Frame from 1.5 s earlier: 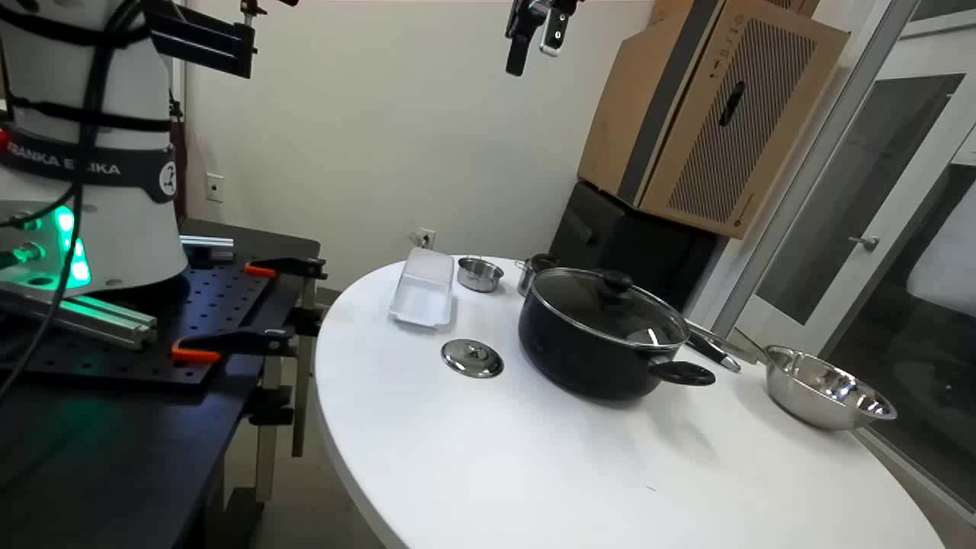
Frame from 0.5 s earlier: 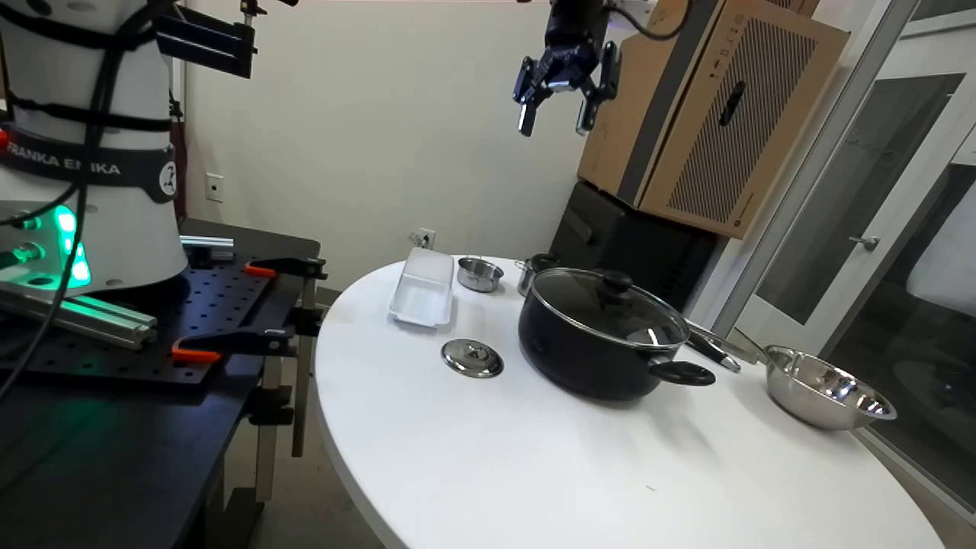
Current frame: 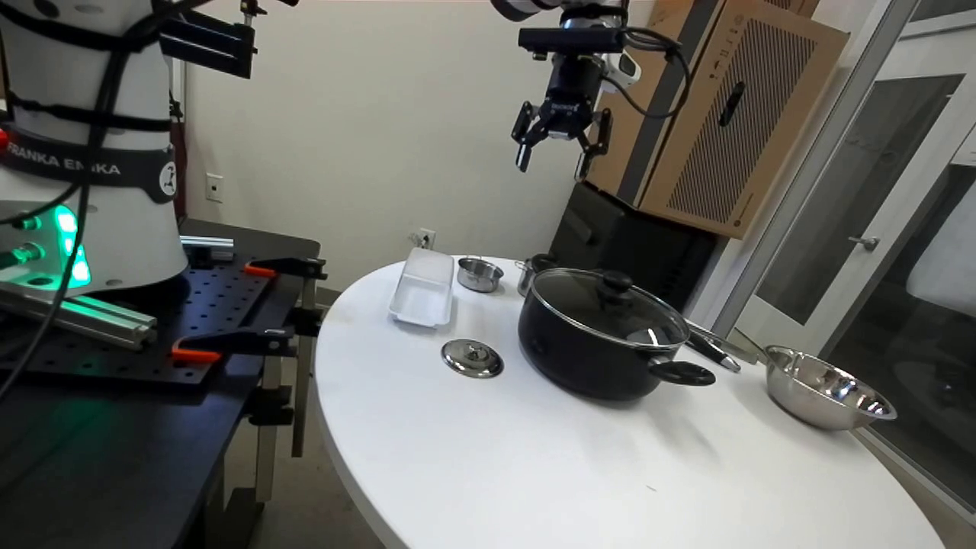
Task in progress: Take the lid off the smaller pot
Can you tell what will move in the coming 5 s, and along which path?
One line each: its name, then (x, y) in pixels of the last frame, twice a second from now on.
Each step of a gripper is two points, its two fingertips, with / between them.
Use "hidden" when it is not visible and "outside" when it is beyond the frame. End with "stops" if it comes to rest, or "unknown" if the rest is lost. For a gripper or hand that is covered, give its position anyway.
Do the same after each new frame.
gripper: (578, 181)/(526, 173) (579, 181)/(527, 173) (575, 206)/(528, 199) (559, 232)/(517, 224) (576, 237)/(536, 226) (567, 244)/(529, 230) (564, 250)/(527, 235) (568, 260)/(531, 244) (566, 265)/(528, 251) (569, 268)/(534, 255) (562, 272)/(538, 263)

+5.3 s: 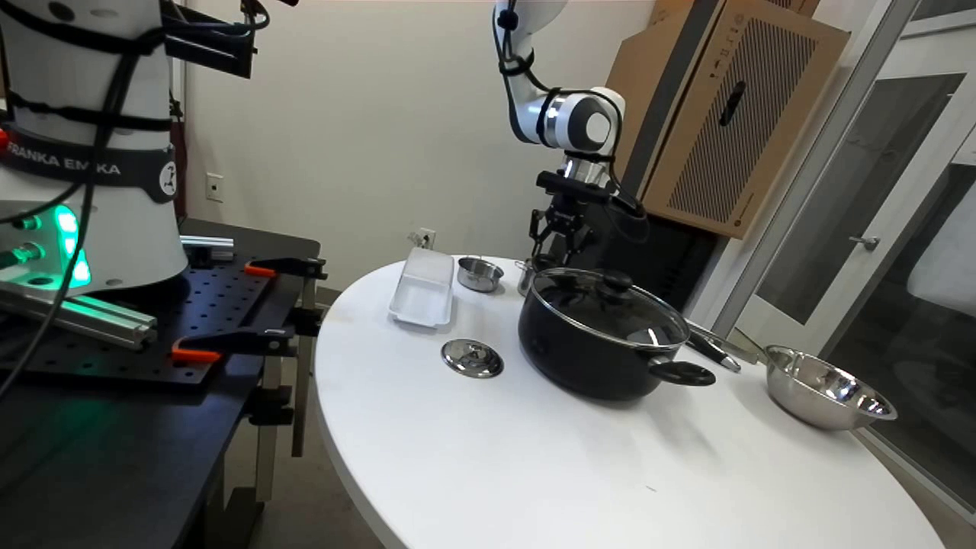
small steel pot lid: (546, 265) (547, 265) (553, 254) (566, 226) (575, 206) (558, 209) (497, 245) (437, 281) (418, 317) (434, 355) (438, 385)
gripper: (562, 270)/(537, 261) (552, 267)/(545, 265) (552, 267)/(552, 267) (566, 234)/(566, 234) (583, 198)/(582, 198) (574, 199)/(574, 198) (512, 226)/(511, 226) (435, 279)/(435, 279) (433, 323)/(433, 322) (457, 355)/(457, 354) (441, 391)/(441, 391)

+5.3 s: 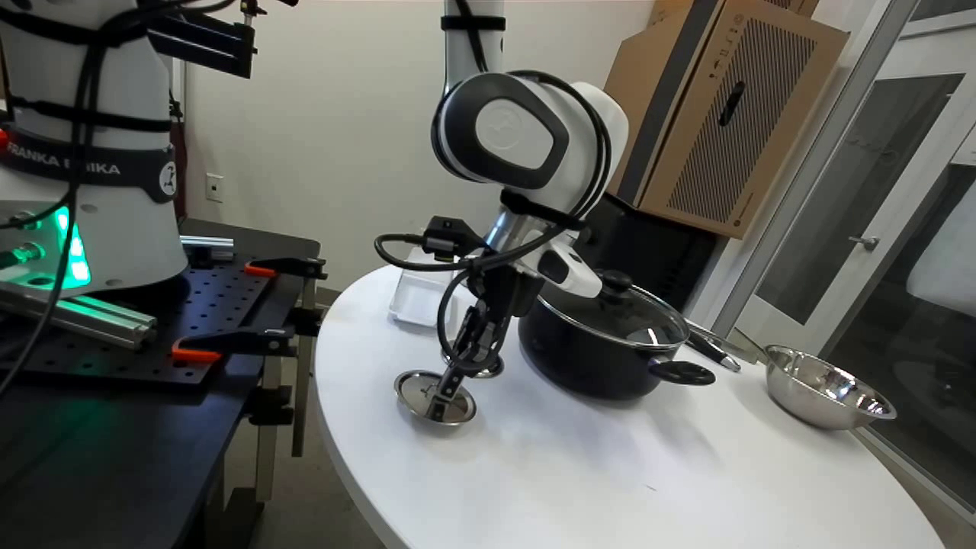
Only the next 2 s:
gripper: (445, 397)/(445, 396) (461, 398)/(460, 390) (479, 395)/(473, 371) (548, 290)/(525, 271) (553, 252)/(527, 237)

